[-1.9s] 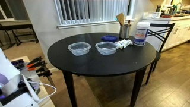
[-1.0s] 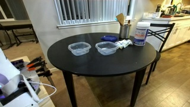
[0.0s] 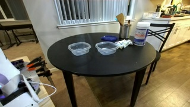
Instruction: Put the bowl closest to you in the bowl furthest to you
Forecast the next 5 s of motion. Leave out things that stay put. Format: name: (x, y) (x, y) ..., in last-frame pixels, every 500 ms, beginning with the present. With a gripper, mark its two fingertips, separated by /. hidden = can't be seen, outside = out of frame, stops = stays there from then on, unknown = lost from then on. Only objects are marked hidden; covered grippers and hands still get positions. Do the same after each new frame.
gripper: outside outside outside (63, 5)/(58, 5) (66, 9)/(61, 9) (66, 9)/(61, 9) (66, 9)/(61, 9) (69, 12)/(64, 11) (73, 26)/(70, 25) (75, 29)/(73, 28) (75, 29)/(73, 28)

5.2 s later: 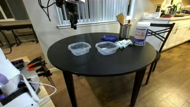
clear plastic bowl: (80, 49) (80, 49) (80, 49) (80, 49) (80, 49) (80, 49) (82, 49) (85, 47) (80, 42) (77, 36) (85, 30)
gripper: (75, 29)/(73, 28) (77, 33)/(74, 31) (80, 39)/(77, 37) (80, 42)/(77, 39) (81, 43)/(77, 41) (83, 44)/(80, 42) (85, 47)/(83, 45) (85, 46)/(84, 46) (76, 41)/(76, 41) (77, 33)/(77, 32) (86, 27)/(86, 27)

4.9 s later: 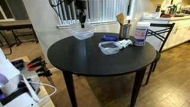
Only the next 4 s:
clear plastic bowl: (82, 31) (94, 29) (104, 28) (108, 29) (109, 33) (111, 36) (109, 42) (110, 48) (110, 48)
gripper: (83, 28)/(83, 28) (95, 26)/(94, 26) (104, 24)/(104, 24) (108, 25)/(108, 25) (110, 29)/(110, 29) (110, 33)/(110, 32) (109, 36)/(109, 35) (109, 36)/(108, 33) (105, 35)/(103, 32)

